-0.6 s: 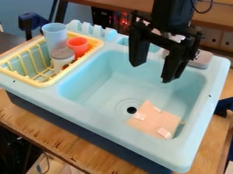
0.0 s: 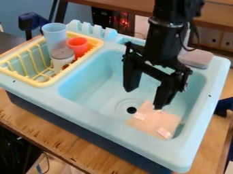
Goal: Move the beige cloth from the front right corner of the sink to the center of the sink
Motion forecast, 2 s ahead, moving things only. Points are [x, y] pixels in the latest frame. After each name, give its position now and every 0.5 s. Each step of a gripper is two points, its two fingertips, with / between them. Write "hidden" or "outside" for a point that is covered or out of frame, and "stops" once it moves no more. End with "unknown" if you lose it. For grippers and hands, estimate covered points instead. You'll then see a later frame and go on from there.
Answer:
beige cloth: [154, 121] [154, 121] [154, 121] [141, 115] [128, 109]
black robot gripper: [129, 90]/[158, 108] [133, 101]/[162, 118] [133, 112]/[162, 128] [121, 107]/[148, 122] [109, 103]/[134, 116]

